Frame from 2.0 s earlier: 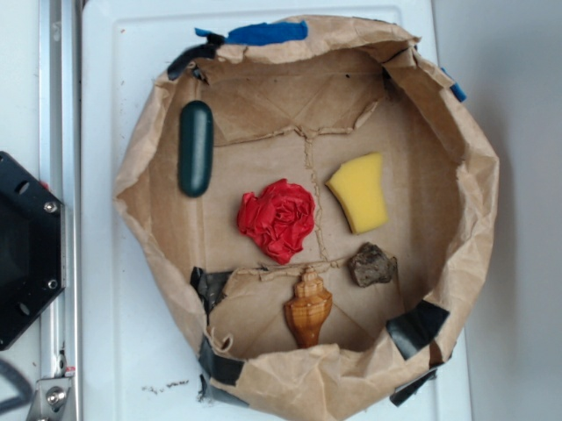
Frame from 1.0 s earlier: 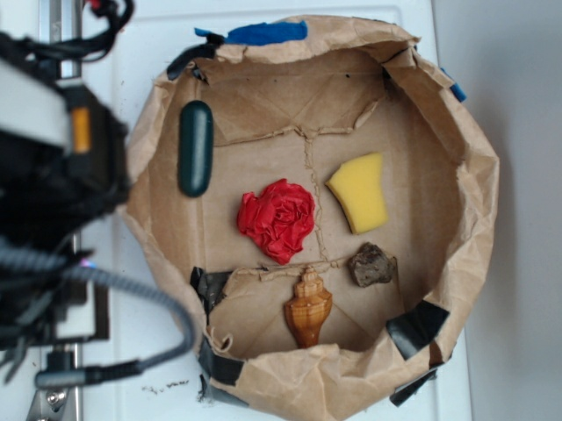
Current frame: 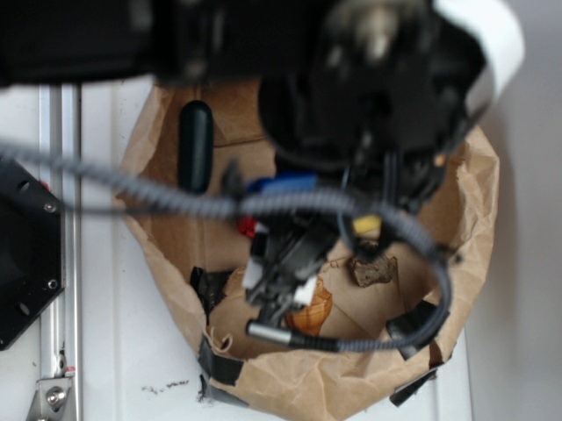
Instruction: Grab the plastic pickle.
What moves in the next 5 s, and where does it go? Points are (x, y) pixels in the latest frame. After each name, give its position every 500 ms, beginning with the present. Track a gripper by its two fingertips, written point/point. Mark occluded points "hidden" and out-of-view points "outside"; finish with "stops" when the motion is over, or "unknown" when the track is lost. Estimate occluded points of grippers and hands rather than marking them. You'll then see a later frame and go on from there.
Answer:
black robot gripper: (303, 241)/(347, 180) (302, 251)/(348, 192) (294, 215)/(351, 167) (287, 186)/(351, 156) (250, 175)/(321, 158) (224, 167)/(294, 149) (224, 168)/(294, 149) (237, 168)/(307, 149) (246, 153)/(312, 136) (221, 150)/(282, 133) (204, 145)/(268, 130)

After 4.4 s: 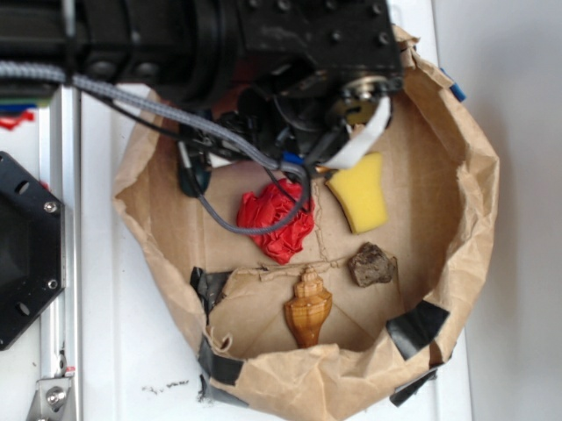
dark green plastic pickle: (196, 148) (195, 149) (194, 149) (194, 149) (192, 149) (190, 151) (194, 153) (198, 153) (200, 153) (228, 164) (233, 167)
black robot gripper: (224, 151)/(285, 134) (207, 146)/(271, 131) (191, 141)/(256, 127) (182, 139)/(248, 127) (177, 145)/(243, 134) (173, 154)/(236, 146) (178, 155)/(230, 147) (182, 154)/(221, 147) (183, 151)/(219, 147) (210, 158)/(246, 154) (214, 159)/(250, 154)

